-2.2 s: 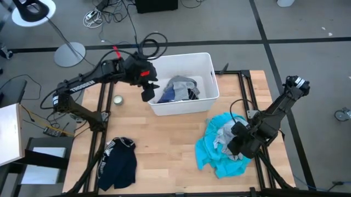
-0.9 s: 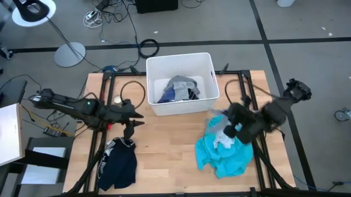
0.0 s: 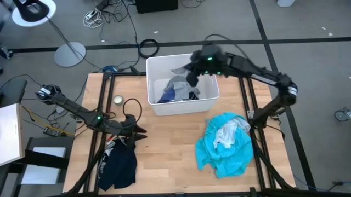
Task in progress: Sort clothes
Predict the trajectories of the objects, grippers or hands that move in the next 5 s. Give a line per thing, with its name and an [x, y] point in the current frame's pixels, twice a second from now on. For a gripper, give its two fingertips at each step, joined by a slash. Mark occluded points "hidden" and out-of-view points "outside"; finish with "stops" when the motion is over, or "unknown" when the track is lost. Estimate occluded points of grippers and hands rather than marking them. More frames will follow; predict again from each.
gray sock: [182, 72] [182, 80] [182, 84] [182, 84] [182, 84] [182, 84] [182, 84] hidden hidden hidden hidden
turquoise shorts with white lining: [224, 145] [224, 145] [224, 145] [222, 146] [213, 149] [206, 141] [197, 129] [194, 91] [190, 91] [192, 104] [192, 104]
robot's right gripper: [185, 68]/[185, 67] [187, 77]/[190, 73] [214, 108]/[216, 103] [230, 132]/[234, 128] [218, 133]/[218, 133] [207, 119]/[207, 119] [204, 76]/[204, 76] [194, 32]/[194, 32] [172, 38]/[172, 38] [182, 74]/[182, 73] [193, 77]/[196, 72]

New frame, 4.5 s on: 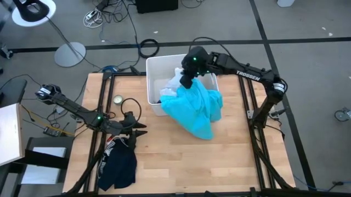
turquoise shorts with white lining: [192, 104] [192, 104] [191, 104] [191, 104] [187, 97] [183, 90] [181, 80] [179, 79] [181, 84] stops
robot's left gripper: [147, 127]/[148, 132] [147, 127]/[148, 133] [148, 128]/[149, 133] [148, 128]/[149, 133] [148, 128]/[149, 133] [148, 128]/[149, 133] [148, 127]/[149, 132] [148, 127]/[149, 132] [148, 127]/[149, 132] [145, 129]/[146, 134] [132, 137]/[134, 142]
robot's right gripper: [182, 74]/[182, 73] [193, 77]/[196, 72] [213, 97]/[216, 91] [210, 121]/[213, 116] [198, 121]/[199, 119] [184, 91]/[184, 91] [180, 43]/[180, 43] [179, 65]/[179, 64] [189, 81]/[191, 77] [202, 82]/[206, 76] [210, 103]/[213, 97]

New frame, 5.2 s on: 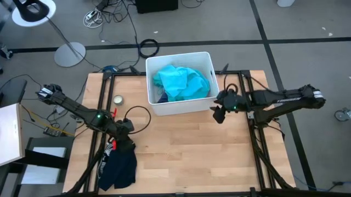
navy boxer briefs: [117, 164] [119, 165] [123, 161] [140, 131] [156, 100] [170, 78] [172, 84] stops
robot's left gripper: [130, 140]/[132, 144] [130, 146]/[132, 148] [146, 152]/[146, 152] [160, 106]/[160, 106] [164, 35]/[164, 35] [183, 71]/[183, 71] [188, 95]/[189, 97] [189, 87]/[190, 91] [172, 82]/[173, 87] [147, 103]/[147, 108] [142, 111]/[142, 116]
robot's right gripper: [210, 108]/[214, 102] [208, 112]/[211, 107] [206, 112]/[209, 106] [207, 112]/[210, 106] [207, 112]/[210, 107] [207, 112]/[210, 107] [207, 112]/[210, 107] [207, 112]/[210, 107] [208, 112]/[209, 105] [208, 112]/[209, 105] [207, 115]/[209, 109]

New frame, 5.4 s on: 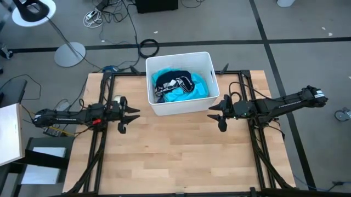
robot's right gripper: [207, 115]/[209, 109] [208, 116]/[210, 109] [208, 116]/[210, 109] [209, 118]/[210, 111] [217, 119]/[216, 113] [217, 117]/[217, 111] [217, 116]/[217, 110] [218, 117]/[218, 110] [221, 101]/[224, 95] stops

